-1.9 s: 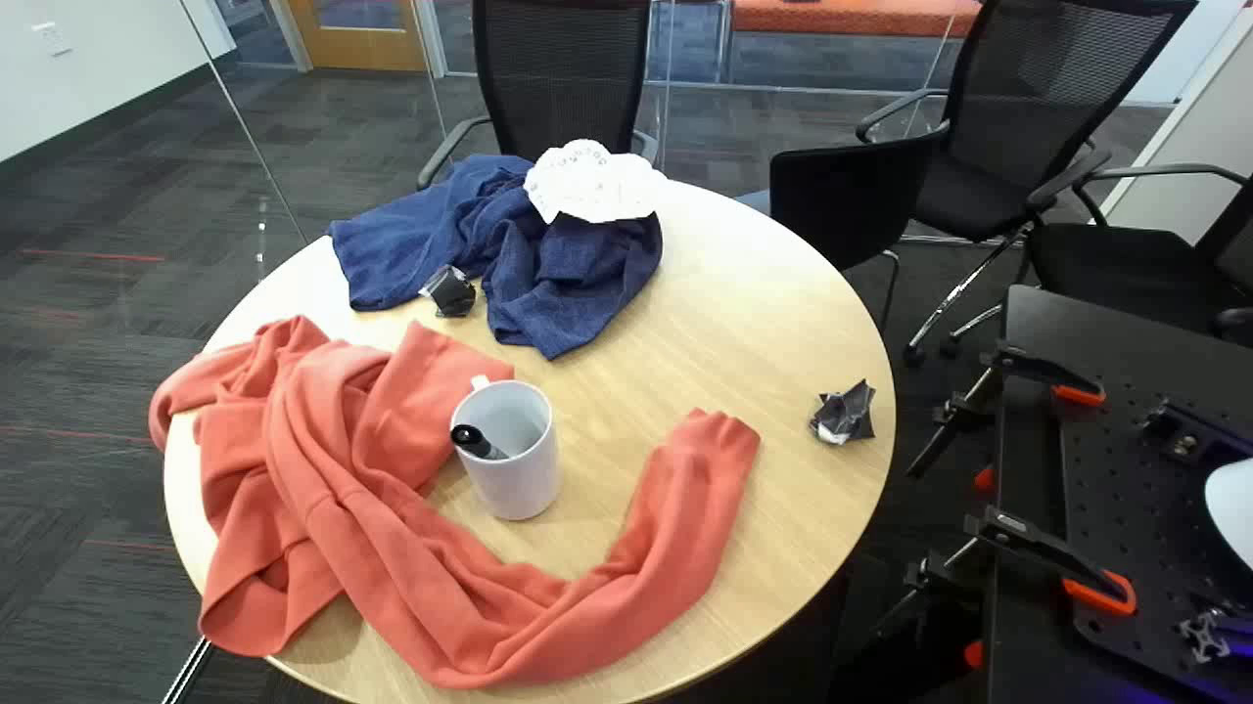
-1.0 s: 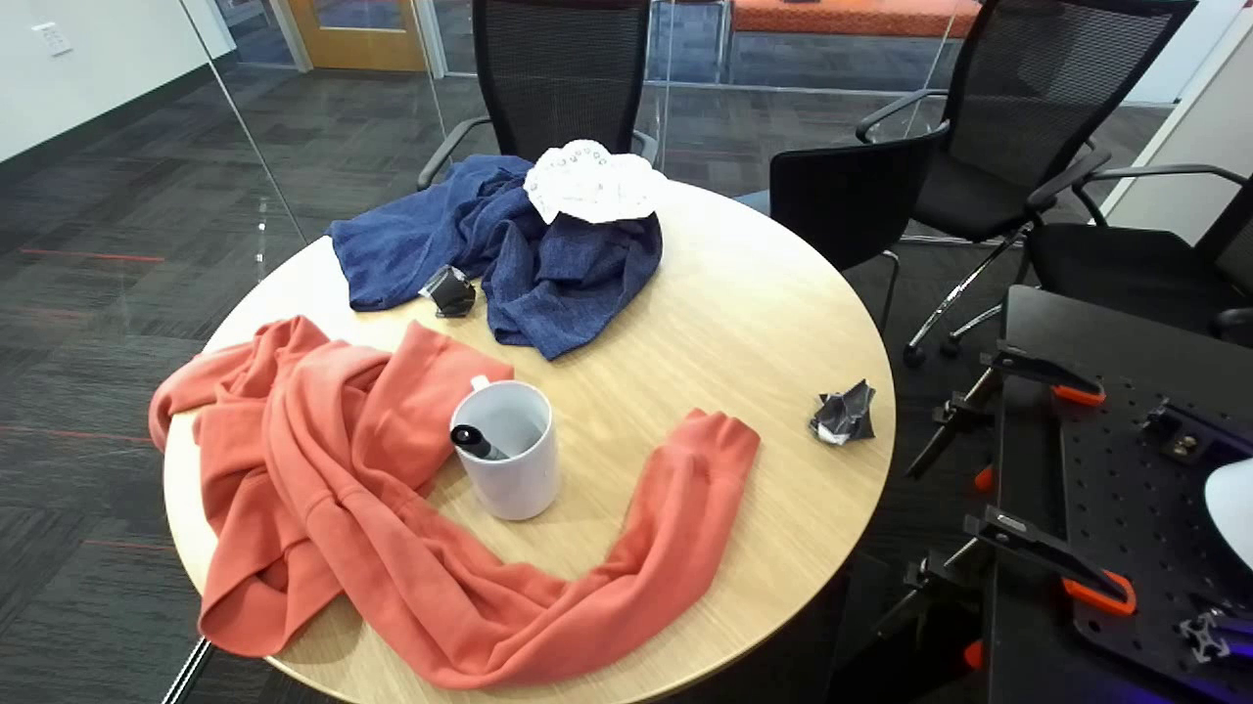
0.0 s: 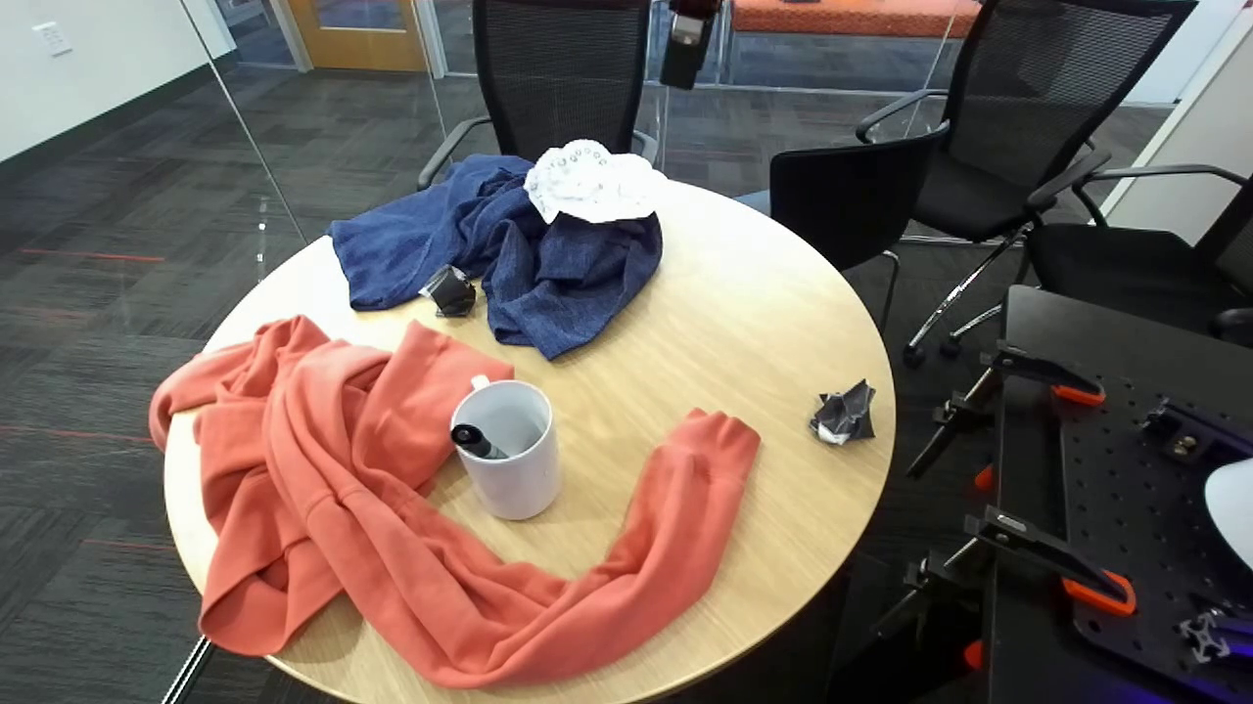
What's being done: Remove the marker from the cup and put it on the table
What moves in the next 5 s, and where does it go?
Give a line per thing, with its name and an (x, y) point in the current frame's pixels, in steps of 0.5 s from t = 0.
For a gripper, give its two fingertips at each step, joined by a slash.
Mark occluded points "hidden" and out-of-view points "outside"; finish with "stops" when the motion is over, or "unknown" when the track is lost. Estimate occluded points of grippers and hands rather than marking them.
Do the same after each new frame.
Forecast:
gripper: (683, 66)/(674, 85) (655, 95)/(655, 122) (629, 91)/(629, 124) (559, 168)/(569, 221) (521, 269)/(546, 339) (499, 312)/(523, 392) (502, 319)/(528, 399) (518, 361)/(549, 442) (500, 368)/(530, 450) (487, 388)/(507, 446) (482, 399)/(500, 453)

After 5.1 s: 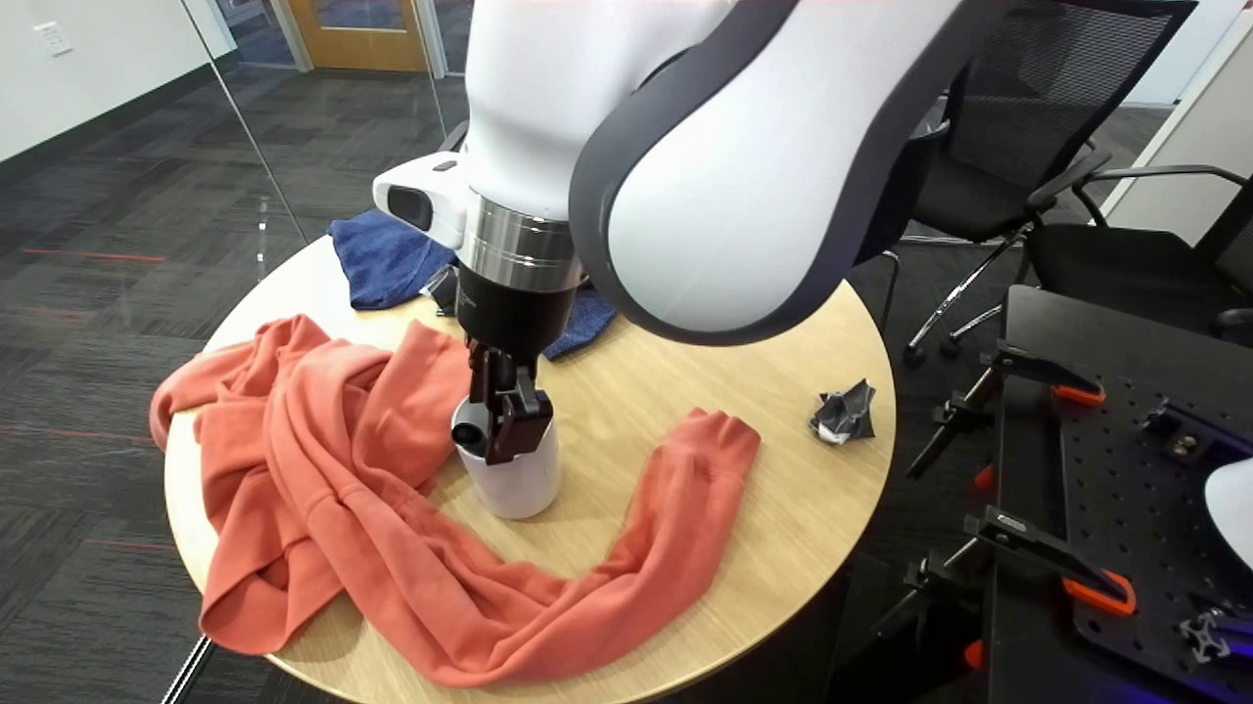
black-capped marker: (491, 454) (491, 454) (491, 453) (484, 445) (462, 403) (489, 340) (578, 275) (658, 244) (722, 277) (741, 323) (740, 359)
gripper: (480, 400)/(498, 456) (472, 406)/(487, 456) (468, 416)/(478, 450) (468, 421)/(473, 438) (440, 375)/(444, 394) (429, 283)/(432, 304) (521, 178)/(522, 197) (657, 201)/(657, 217) (711, 241)/(709, 257) (724, 295)/(722, 311) (722, 336)/(721, 351)

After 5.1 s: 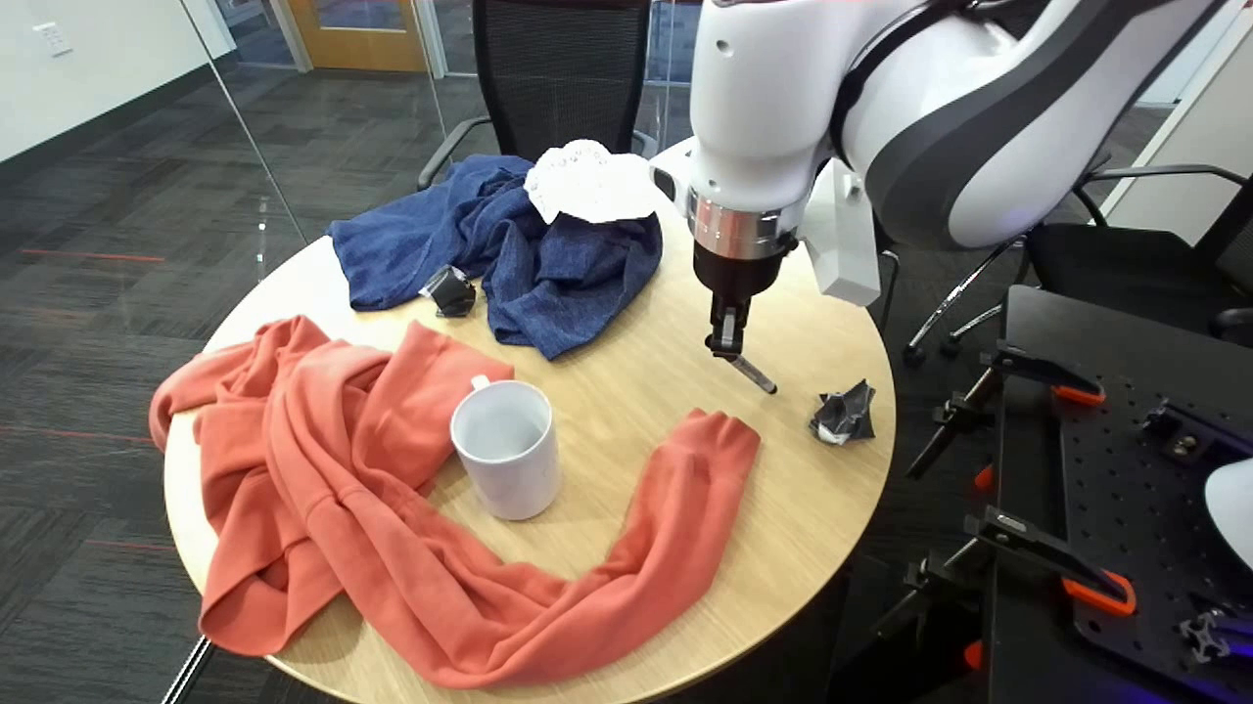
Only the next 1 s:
black-capped marker: (740, 364) (724, 391) (719, 386)
gripper: (722, 339)/(721, 354) (710, 318)/(705, 365) (699, 299)/(692, 365)

